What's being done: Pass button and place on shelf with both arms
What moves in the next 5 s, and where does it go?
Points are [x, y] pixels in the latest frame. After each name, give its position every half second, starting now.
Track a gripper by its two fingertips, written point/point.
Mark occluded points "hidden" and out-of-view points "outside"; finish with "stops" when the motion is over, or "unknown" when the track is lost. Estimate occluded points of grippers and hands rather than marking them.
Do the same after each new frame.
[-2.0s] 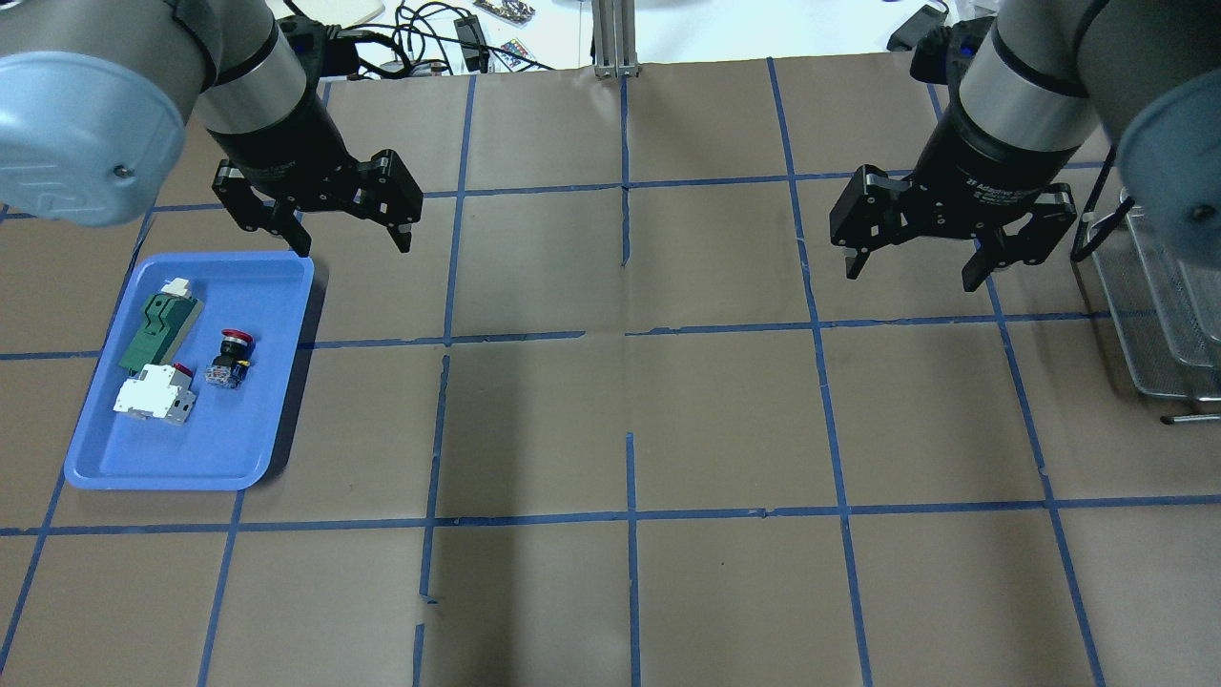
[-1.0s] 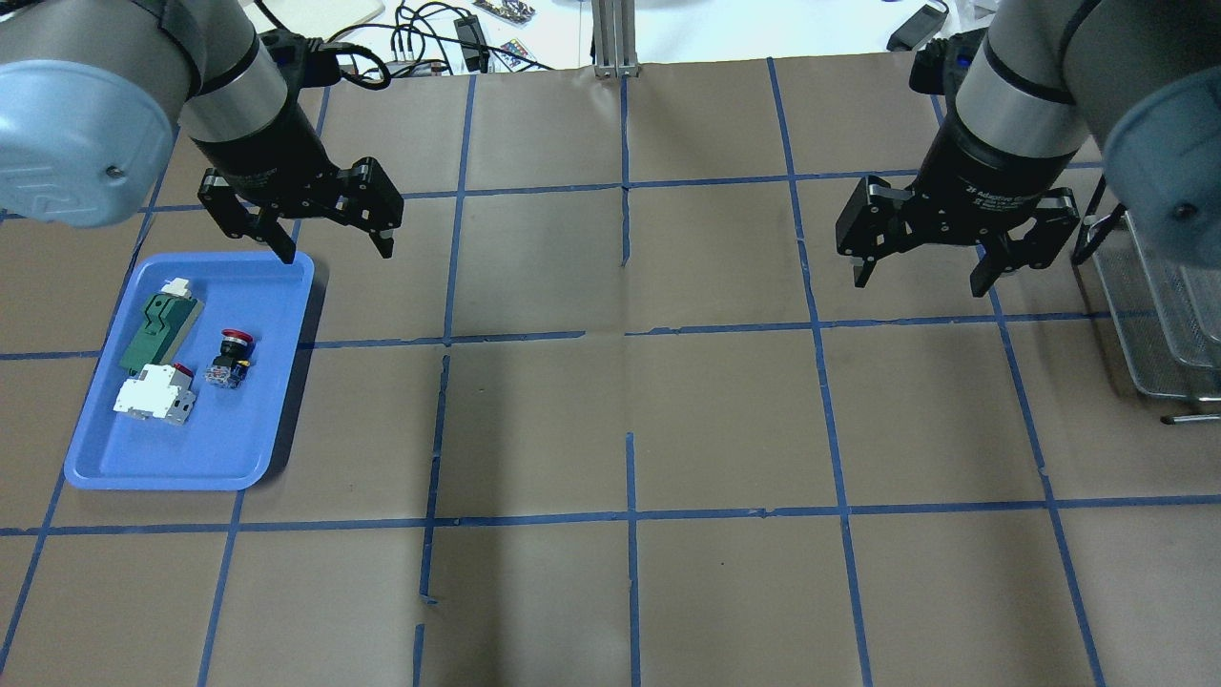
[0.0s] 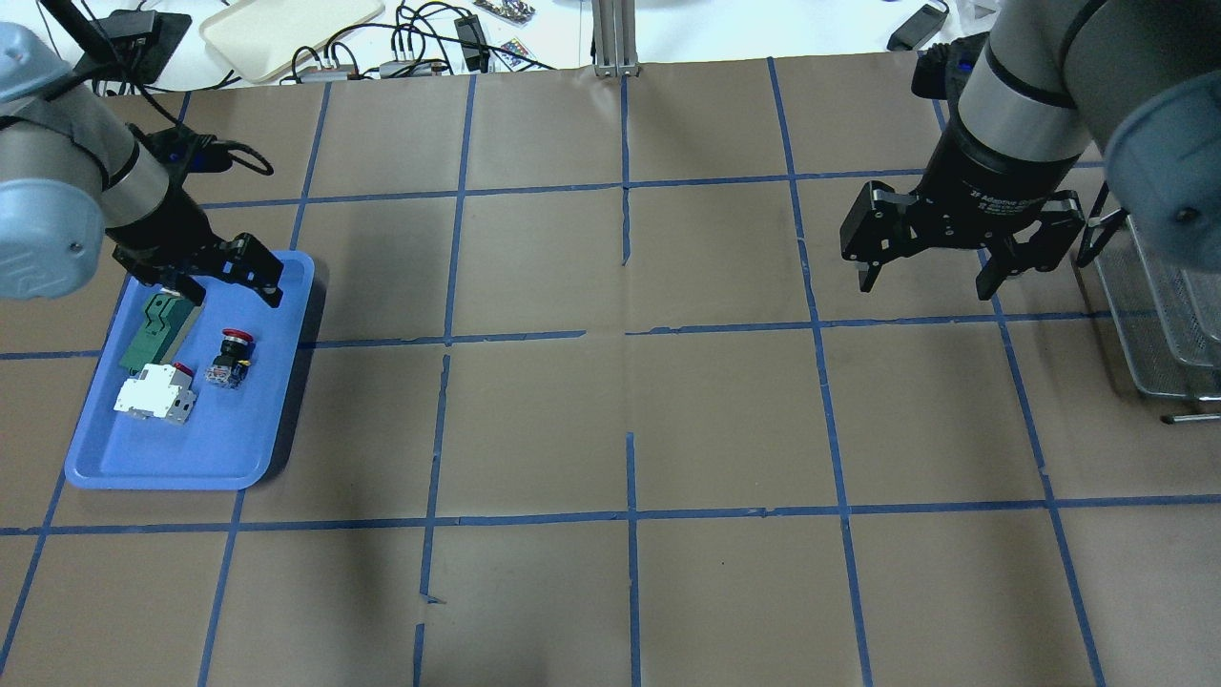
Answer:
red-capped push button: [231, 357] [231, 357] [231, 357] [231, 357] [231, 357] [240, 343] [315, 288] [420, 261] [516, 257] [604, 259] [656, 266]
robot's left gripper: [195, 303]/[267, 305] [159, 361]/[221, 370] [177, 370]/[235, 379] [189, 368]/[247, 377] [201, 373]/[243, 380] [215, 362]/[239, 370] [294, 301]/[313, 318] [390, 262]/[403, 286] [502, 270]/[510, 300] [593, 261]/[596, 295] [635, 264]/[634, 301]
robot's right gripper: [870, 284]/[978, 292] [868, 284]/[977, 292] [867, 284]/[974, 293] [866, 283]/[973, 292] [863, 262]/[970, 271] [862, 250]/[955, 225] [825, 243]/[901, 202] [827, 244]/[883, 197] [857, 233]/[883, 167] [846, 229]/[856, 160] [816, 240]/[820, 170]

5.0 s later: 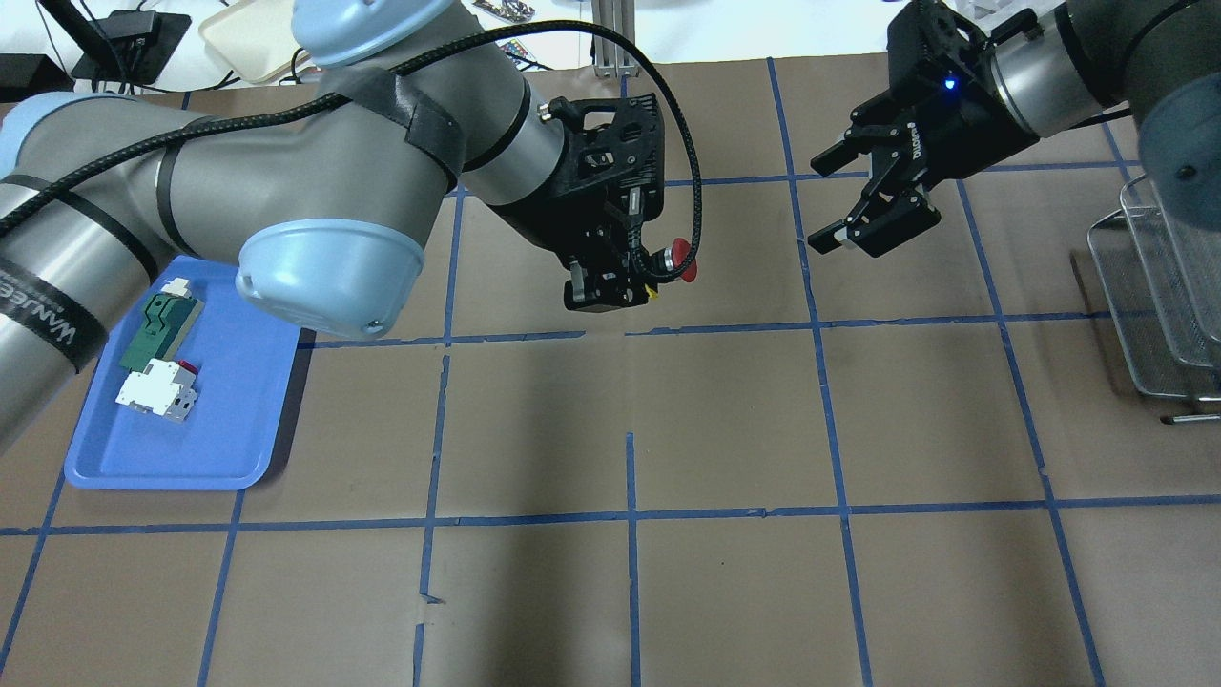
red-capped push button: [660, 267] [676, 268] [692, 269] [702, 263] [704, 254] stops
robot's left gripper: [637, 265]/[636, 301] [657, 269]/[655, 306] [675, 265]/[672, 303] [680, 260]/[679, 298] [682, 251]/[683, 290] [684, 251]/[685, 290] [684, 252]/[685, 292] [683, 253]/[684, 294] [682, 250]/[683, 291] [680, 241]/[683, 293] [667, 235]/[672, 292]
robot's right gripper: [813, 244]/[817, 173] [780, 262]/[781, 189] [758, 293]/[755, 213] [739, 321]/[735, 238] [730, 306]/[727, 220] [714, 305]/[710, 218] [709, 305]/[707, 228] [703, 293]/[702, 239] [701, 279]/[701, 246] stops

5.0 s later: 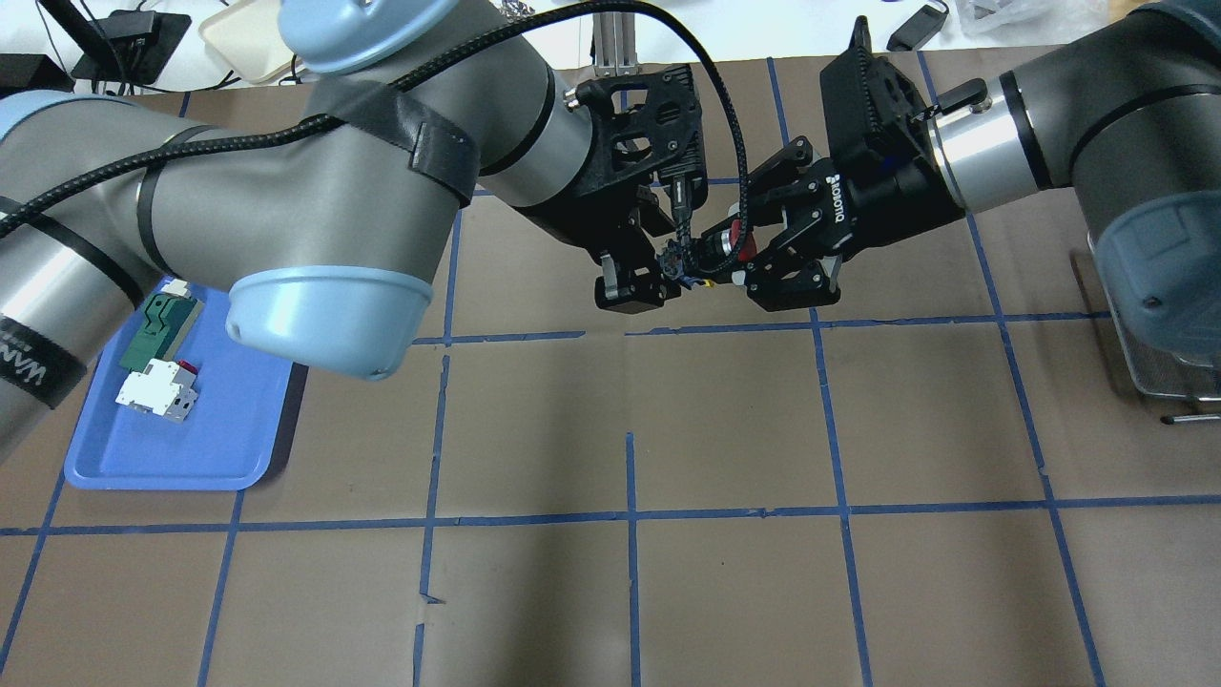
red-capped push button: [710, 254] [862, 230] [1014, 205] [1166, 181] hidden hidden hidden hidden hidden hidden hidden
robot's left gripper: [664, 235]/[669, 293] [587, 233]/[609, 295] [420, 220]/[474, 279] [285, 215]/[360, 255] [224, 236]/[314, 252] [220, 271]/[314, 279] [215, 274]/[311, 281] [196, 253]/[293, 256] [199, 253]/[296, 246] [239, 241]/[336, 232] [245, 239]/[341, 230]
robot's right gripper: [706, 277]/[705, 244] [740, 277]/[740, 244] [896, 221]/[899, 191] [1169, 202]/[1179, 174] outside outside outside outside outside outside [1111, 189]/[1211, 168]

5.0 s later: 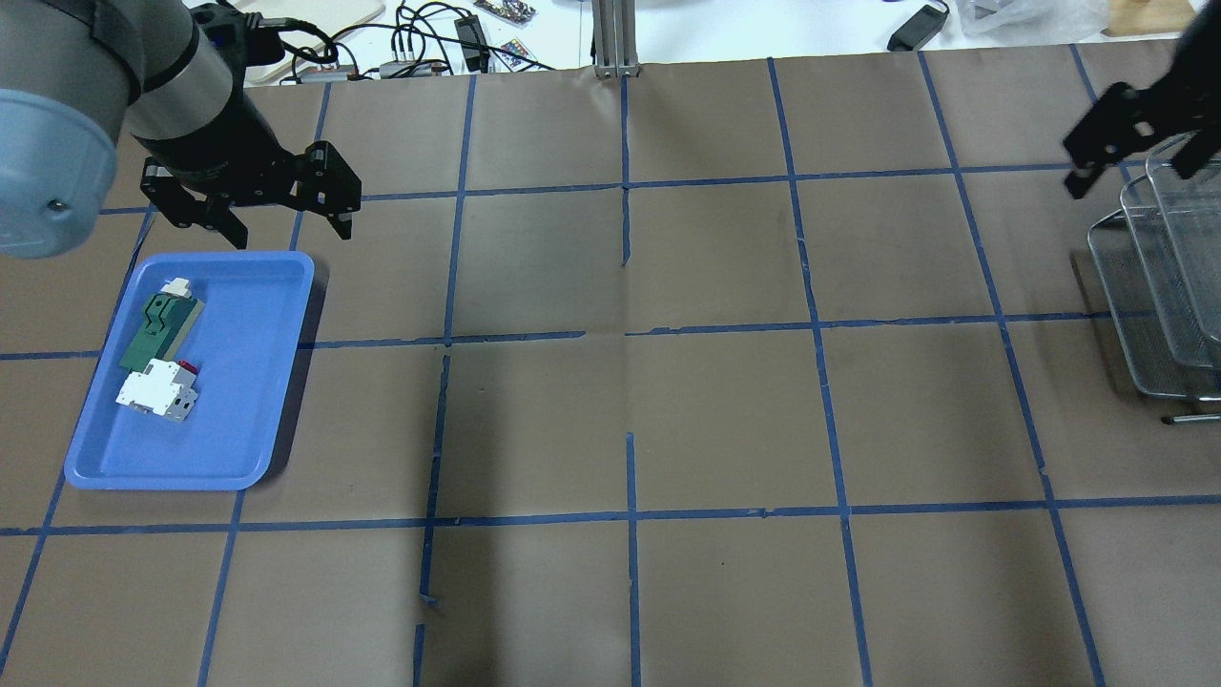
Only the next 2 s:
robot's right gripper: [1080, 190]/[1181, 172] [850, 229]/[956, 225] [845, 264]/[953, 266] [857, 265]/[966, 271] [868, 260]/[978, 268]

